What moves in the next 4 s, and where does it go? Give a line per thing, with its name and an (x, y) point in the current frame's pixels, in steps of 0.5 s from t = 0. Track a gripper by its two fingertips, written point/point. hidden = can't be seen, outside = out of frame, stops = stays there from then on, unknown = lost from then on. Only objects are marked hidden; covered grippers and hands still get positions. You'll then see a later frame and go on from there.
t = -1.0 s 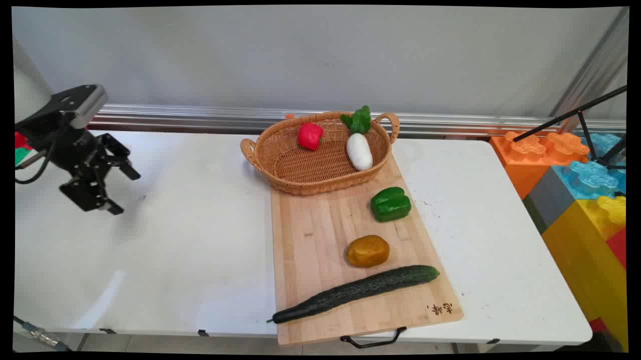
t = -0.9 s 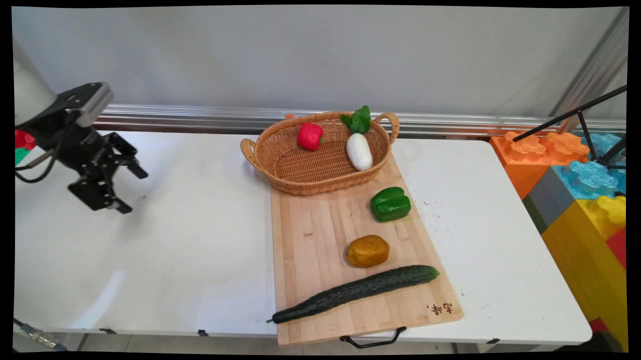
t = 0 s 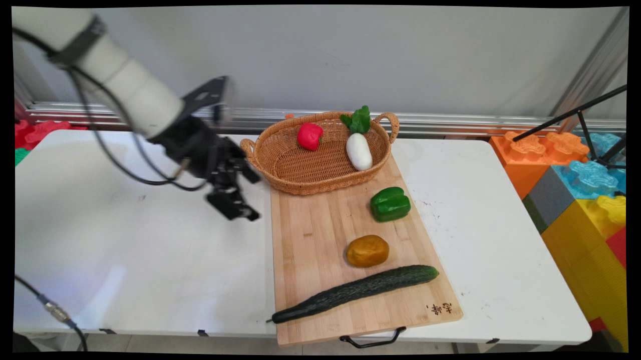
brown potato: (368, 251) (368, 251) (368, 251) (368, 251) (368, 250) (369, 230) (365, 175) (352, 121) (330, 119)
black robot gripper: (256, 217)/(257, 180) (316, 236)/(308, 199) (348, 253)/(337, 216) (363, 260)/(351, 225) (368, 262)/(359, 236) (370, 242)/(363, 219) (368, 187)/(362, 165) (356, 133)/(351, 112) (333, 129)/(329, 111)

